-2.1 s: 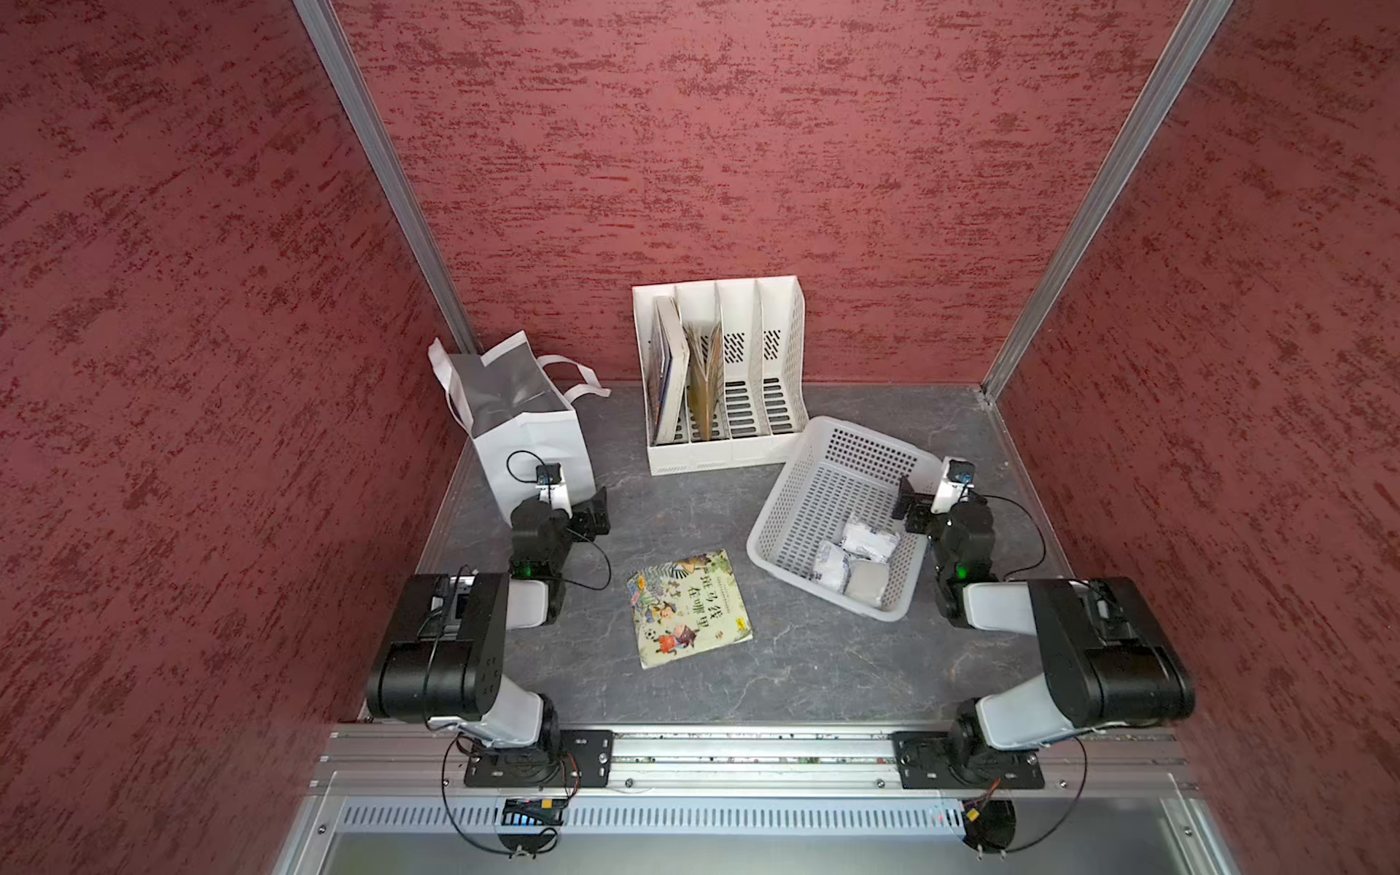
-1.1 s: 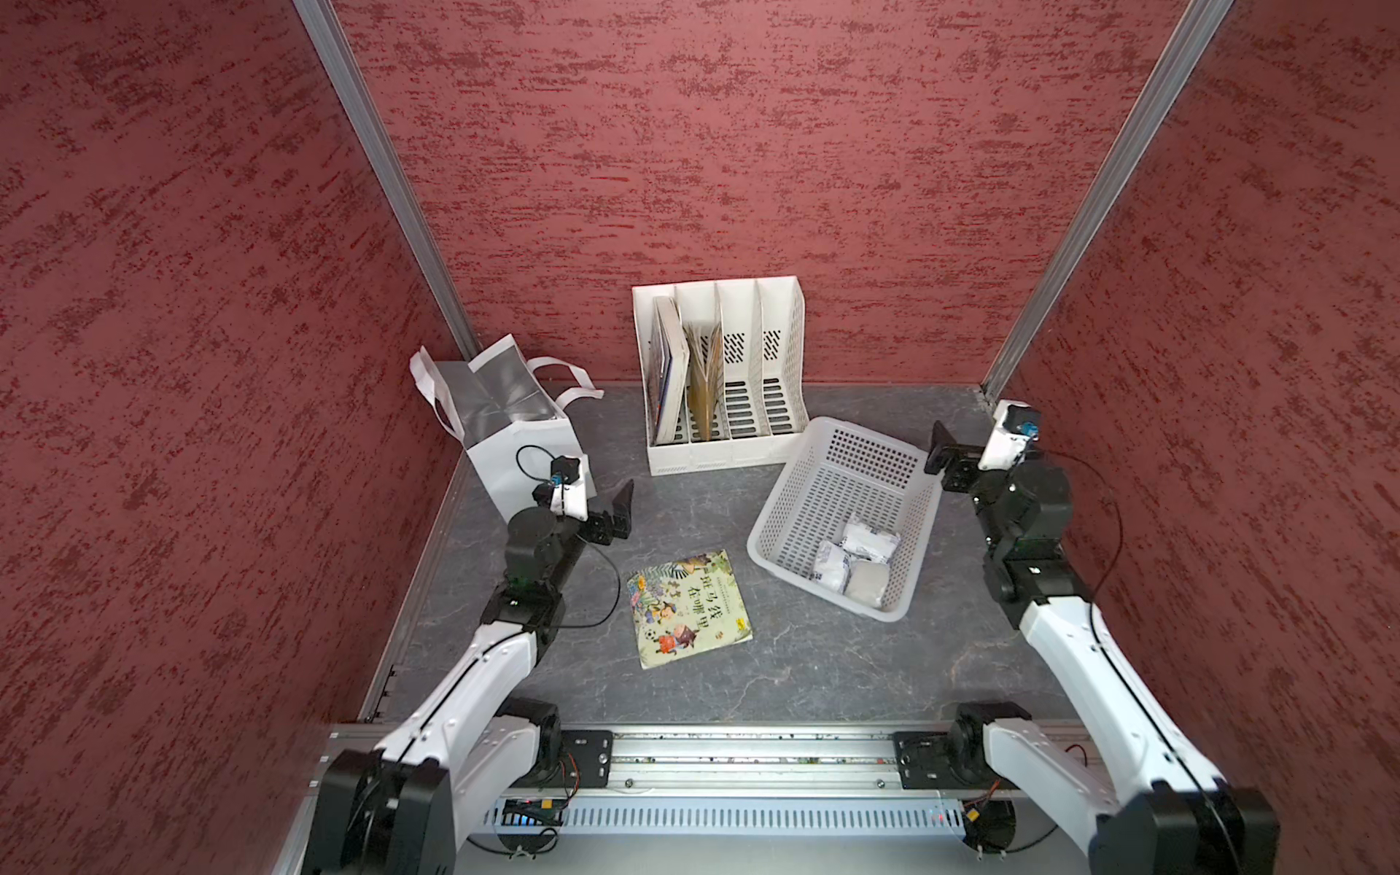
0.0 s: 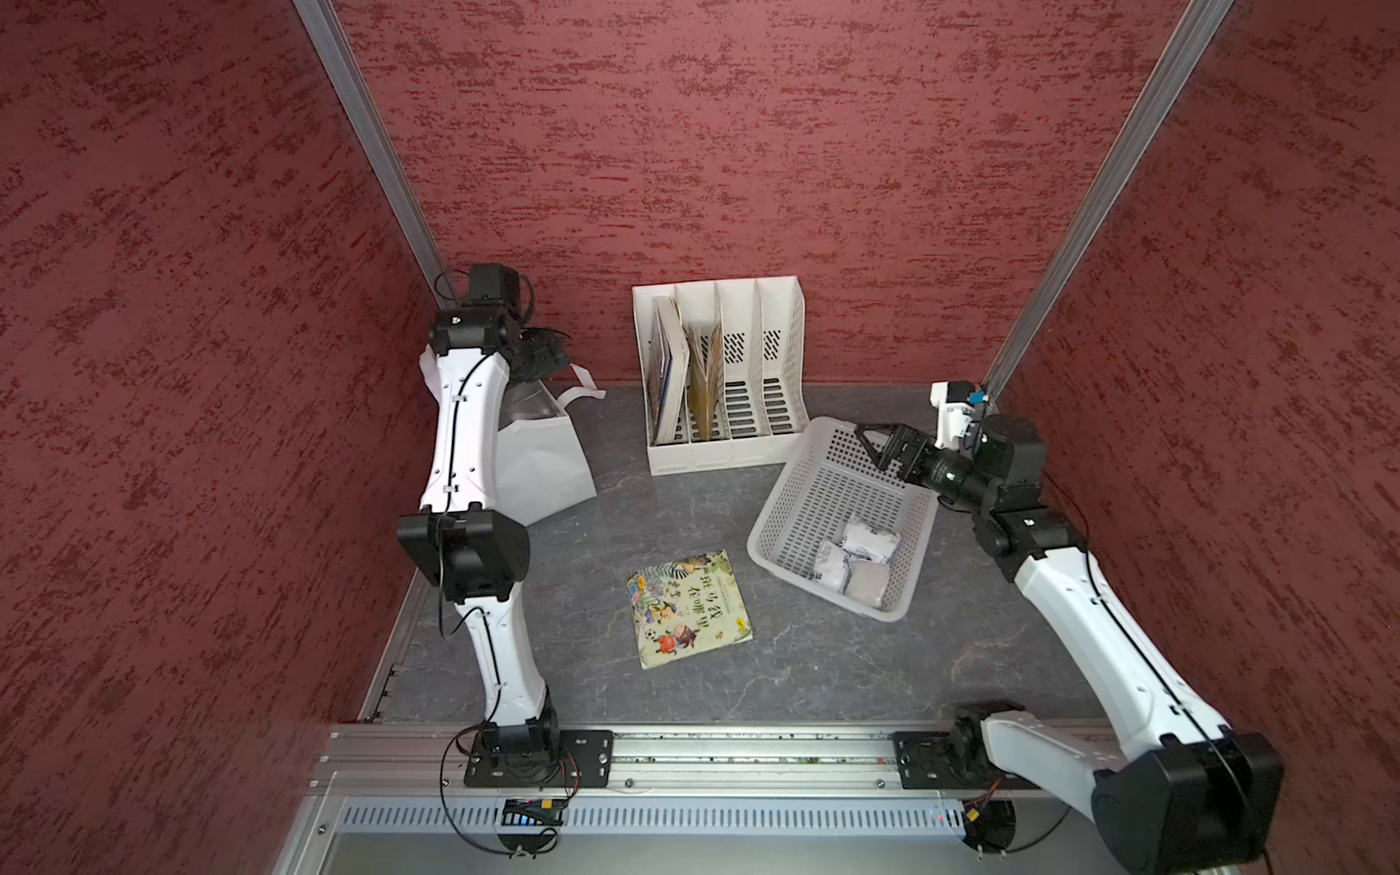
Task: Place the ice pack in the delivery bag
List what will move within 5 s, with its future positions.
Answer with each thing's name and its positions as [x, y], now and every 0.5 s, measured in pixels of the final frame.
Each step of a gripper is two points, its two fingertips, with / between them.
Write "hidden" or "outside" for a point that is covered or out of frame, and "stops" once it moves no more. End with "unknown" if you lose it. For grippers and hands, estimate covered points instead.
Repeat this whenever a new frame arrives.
white insulated delivery bag: [518, 437] [514, 437] [652, 503] [674, 530] stops
white ice pack with blue print: [868, 540] [868, 540] [868, 540] [876, 542] [879, 542] [879, 544] [879, 545] [852, 507] [769, 439] [663, 472] hidden
robot's left gripper: [503, 385]/[554, 361] [543, 406]/[544, 406] [634, 488]/[634, 489] [698, 518]/[698, 518] [676, 529]/[676, 529] [701, 546]/[703, 551] [680, 475]/[716, 515] [551, 425]/[617, 445] [583, 477]/[630, 495] [601, 472]/[614, 476] [620, 479]/[621, 479]
robot's right gripper: [857, 428]/[889, 440] [859, 435]/[893, 445] [834, 482]/[870, 494] [841, 543]/[884, 524] [851, 547]/[886, 523] [856, 553]/[888, 534] [854, 556]/[882, 540] [856, 511]/[886, 498] [747, 472]/[766, 446] [653, 501]/[673, 477] [670, 506]/[708, 467]

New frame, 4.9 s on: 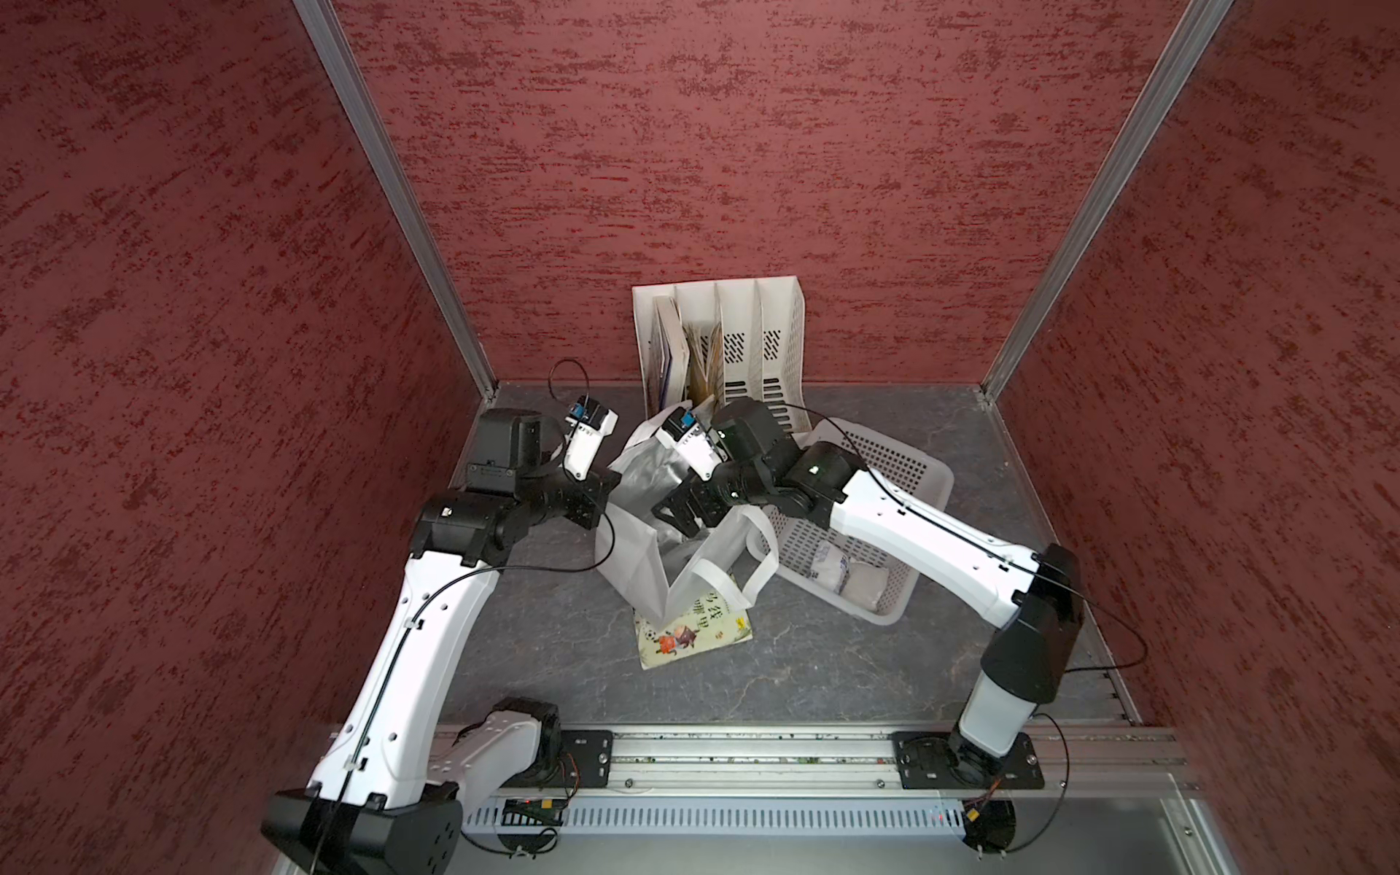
robot's right gripper: [655, 510]/[691, 473] [796, 512]/[844, 501] [807, 571]/[851, 577] [811, 569]/[842, 572] [792, 483]/[817, 479] [674, 540]/[717, 516] [822, 543]/[873, 534] [840, 587]/[889, 599] [839, 578]/[870, 586] [837, 509]/[868, 517] [700, 484]/[733, 475]

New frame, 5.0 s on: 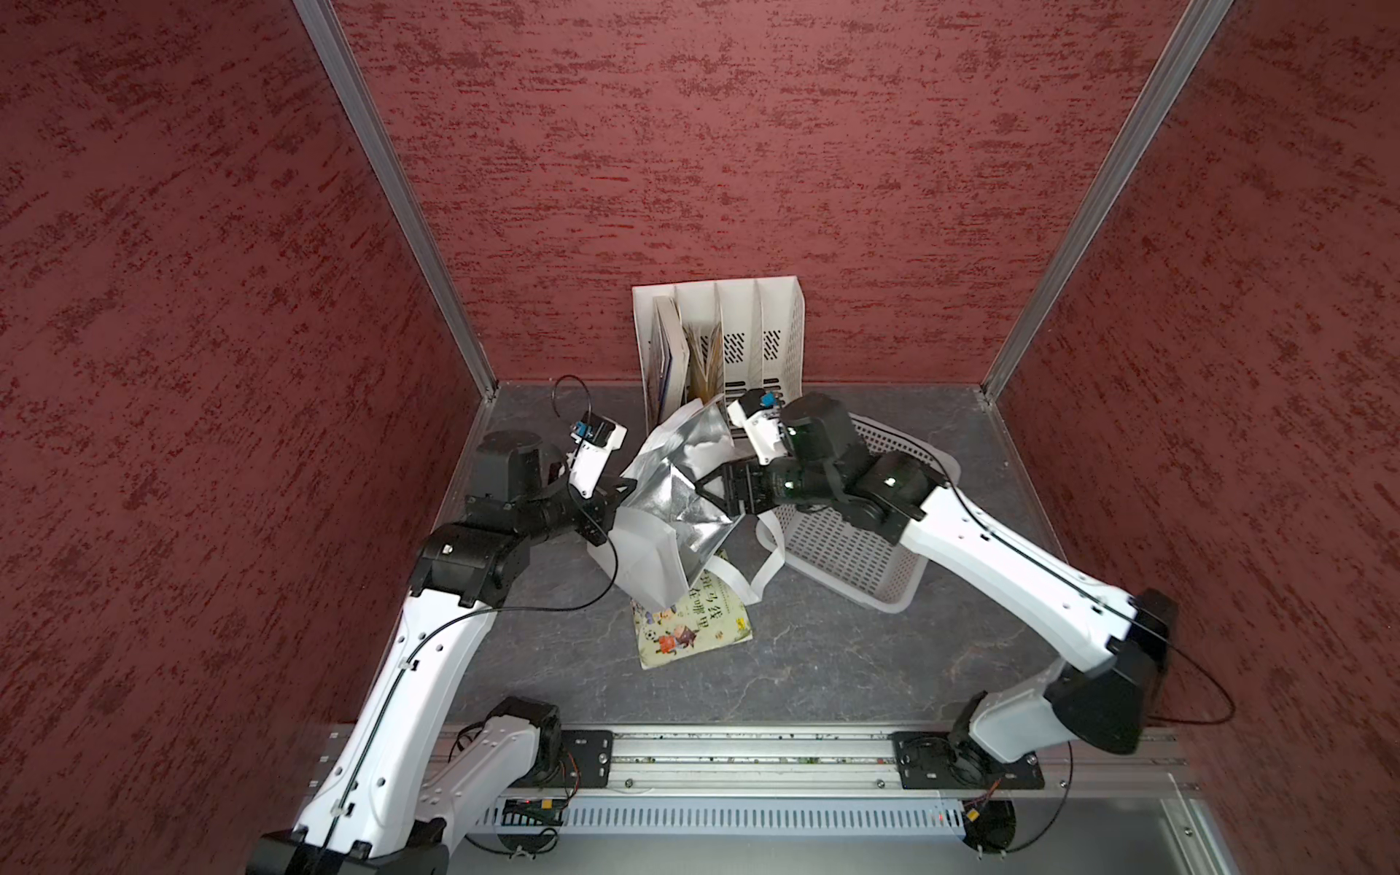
white insulated delivery bag: [682, 507] [688, 529] [693, 551] stops
white adhesive backing strip: [672, 433] [678, 452] [685, 470] [691, 480] [697, 478] [698, 472] [692, 467] stops
robot's left gripper: [634, 483]/[635, 483] [638, 485]/[638, 486] [633, 486]/[634, 486] [634, 480]/[636, 481] [629, 406]/[669, 461] [734, 441]/[748, 494] [724, 457]/[724, 457] [722, 462]/[723, 463] stops
robot's right gripper: [699, 484]/[733, 475] [762, 468]/[805, 449] [753, 483]/[754, 482] [761, 583]/[789, 555] [798, 506]/[839, 478] [789, 495]/[818, 464] [771, 485]/[792, 456] [762, 468]/[771, 451] [773, 477]/[782, 462] [764, 483]/[770, 472] [764, 487]/[769, 477]

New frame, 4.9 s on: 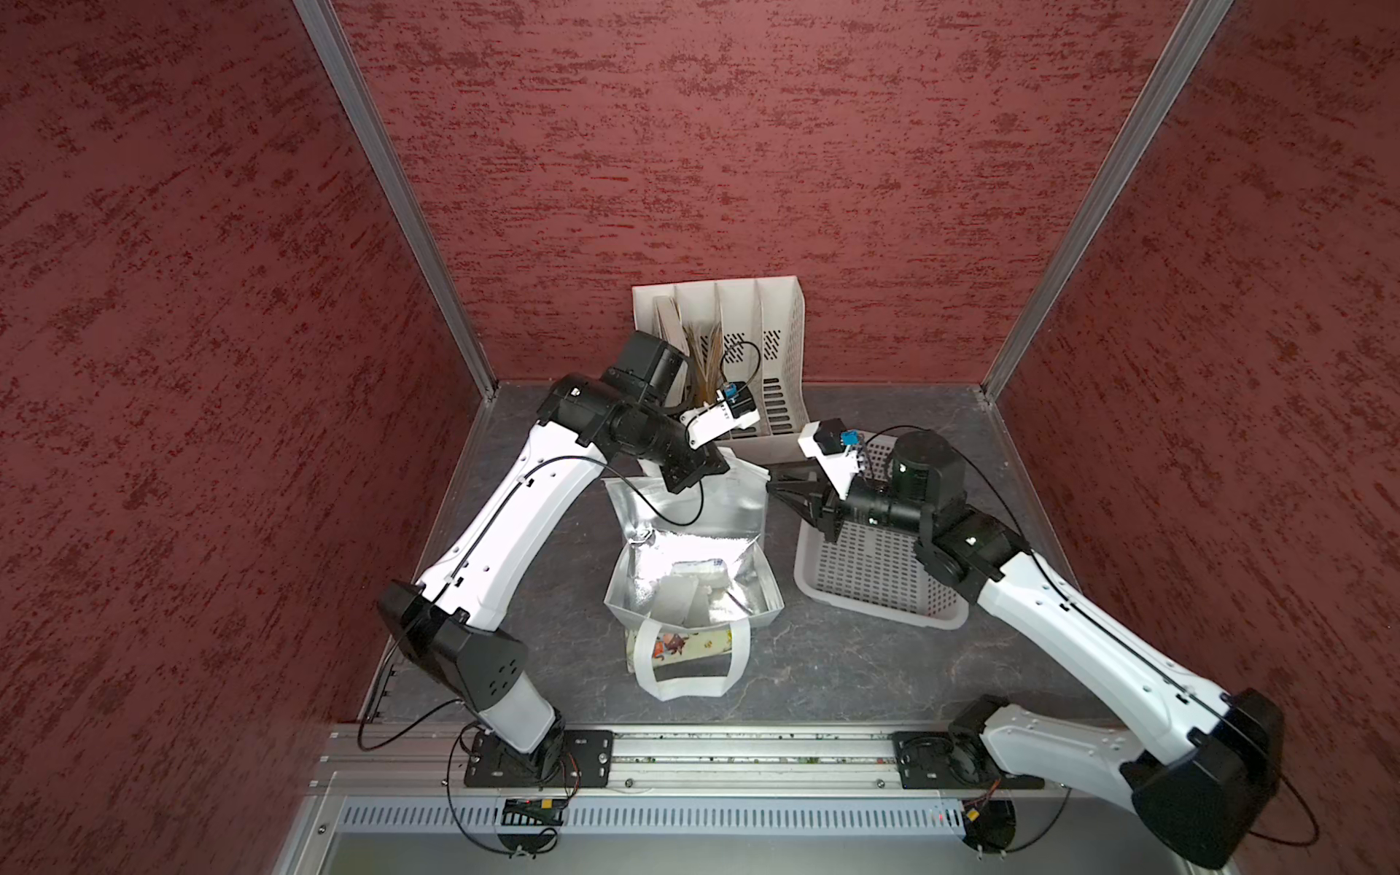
robot's left gripper: [726, 468]/[726, 469] [727, 470]/[727, 471] [728, 471]/[729, 472] [728, 471]/[729, 472] [729, 472]/[729, 473] [729, 472]/[729, 473] [729, 472]/[729, 473] [731, 476]/[731, 477] [736, 482]/[737, 483] [728, 468]/[733, 476] [679, 423]/[695, 438]
robot's right gripper: [766, 488]/[772, 476] [764, 483]/[766, 477] [767, 486]/[771, 479] [768, 491]/[773, 484] [767, 491]/[769, 488] [767, 489]/[770, 484] [766, 487]/[766, 486] [765, 483]/[765, 483] [754, 474]/[754, 474] [753, 469]/[754, 469] [732, 490]/[733, 490]

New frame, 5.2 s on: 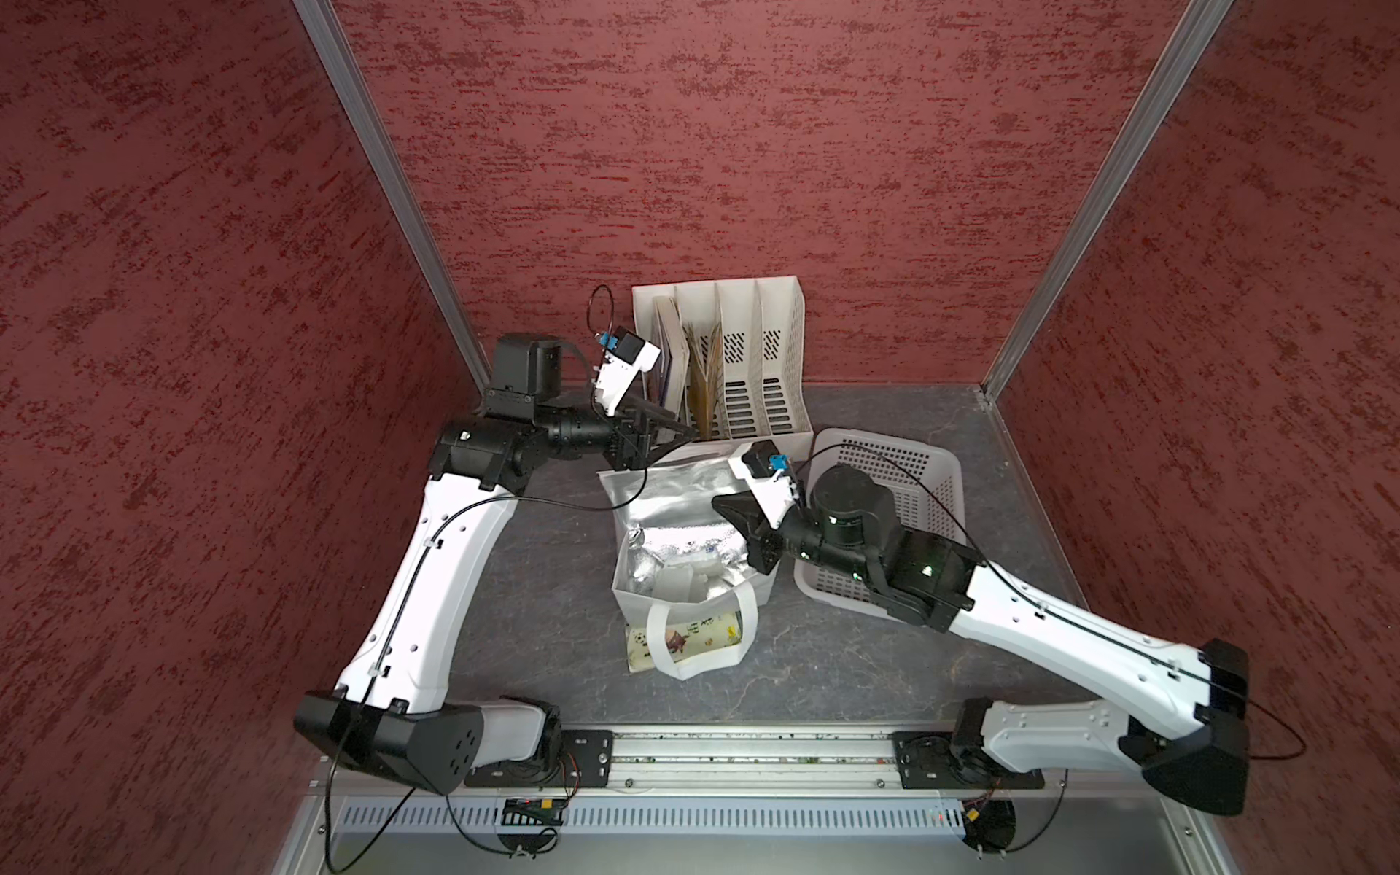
white adhesive backing strip: [680, 468] [684, 467] [685, 467] [685, 468] [685, 468] [685, 468] [685, 468] [673, 472] [649, 464] [641, 409] [786, 410]
robot's left gripper: [673, 417]/[691, 434] [647, 438]/[675, 475] [626, 462]/[657, 497] [624, 450]/[657, 486] [625, 444]/[658, 480] [625, 444]/[659, 480] [626, 444]/[660, 481] [626, 442]/[660, 479] [539, 378]/[607, 399] [442, 428]/[517, 410] [509, 409]/[577, 411]
robot's right gripper: [714, 504]/[714, 504] [781, 493]/[801, 468] [765, 492]/[778, 464] [759, 471]/[768, 452] [759, 467]/[767, 451] [761, 470]/[771, 454] [762, 465]/[767, 456] [761, 462]/[761, 462] [662, 493]/[662, 492] [731, 323]/[731, 322] [784, 454]/[785, 454]

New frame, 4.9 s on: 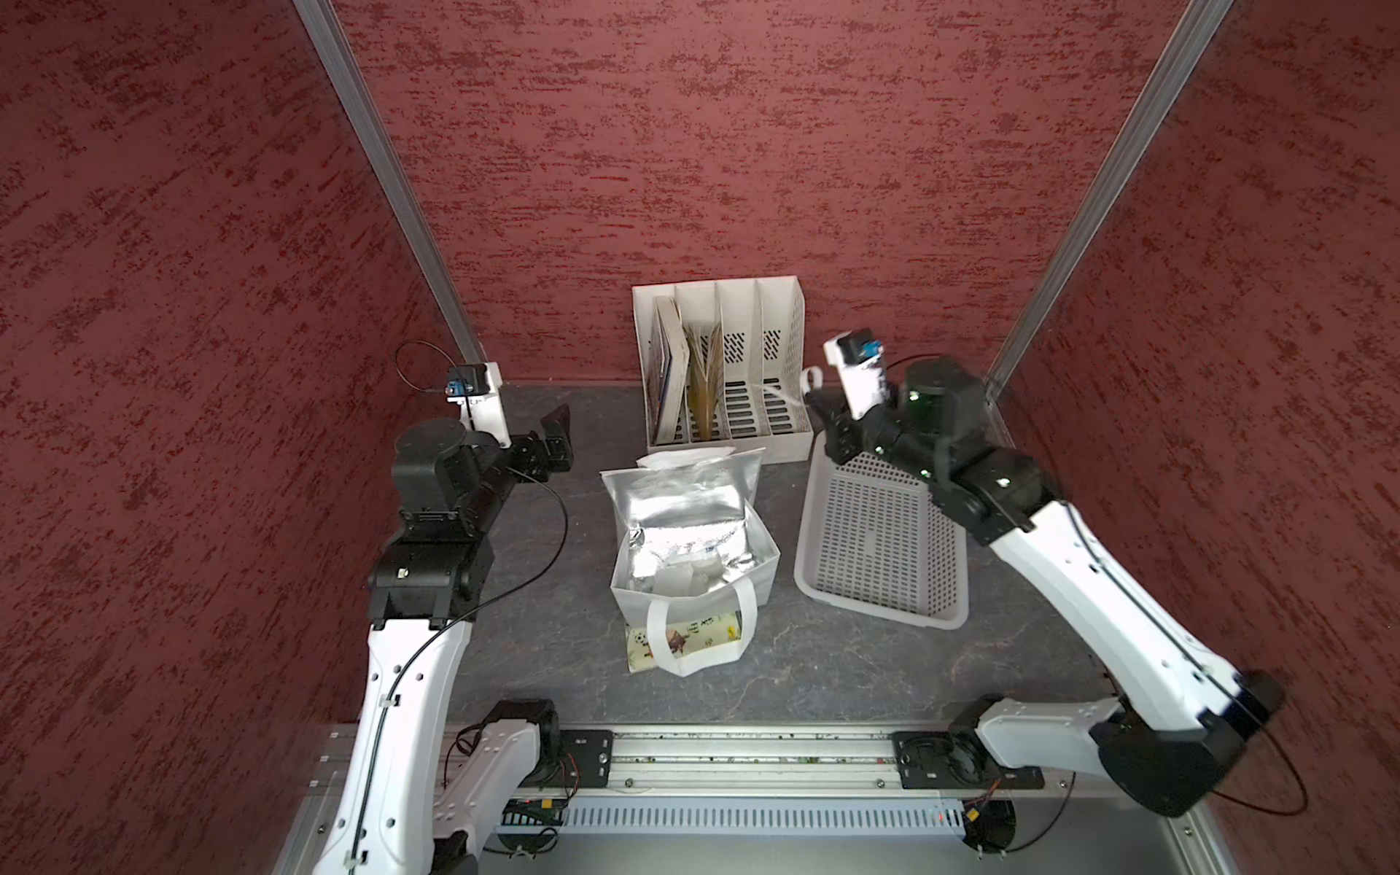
white insulated delivery bag: [693, 549] [693, 549] [693, 549] [692, 548] [687, 542] [685, 532] [694, 509] [698, 503] [693, 523] stops
white ice pack with blue print: [691, 567] [691, 567] [691, 567] [691, 567] hidden hidden hidden [691, 512] hidden hidden hidden
flat off-white ice pack: [674, 584] [674, 584] [674, 584] [674, 584] hidden hidden hidden [678, 538] hidden hidden hidden
white adhesive backing strip: [792, 392] [772, 481] [789, 551] stops
robot's left gripper: [497, 411]/[566, 409] [538, 408]/[602, 421] [614, 419]/[662, 466] [641, 451]/[667, 493] [651, 468]/[651, 468] [646, 491]/[647, 493] [668, 482]/[668, 482] [685, 482]/[685, 483] [685, 512]/[687, 516] [684, 499]/[706, 522] [667, 519]/[691, 562]
robot's right gripper: [807, 397]/[808, 397] [761, 499]/[763, 499] [803, 477]/[847, 463] [764, 565]/[774, 516] [752, 537]/[752, 534] [746, 491]/[746, 490] [743, 491]/[743, 490] [762, 499]/[763, 499] [760, 486]/[761, 486] stops

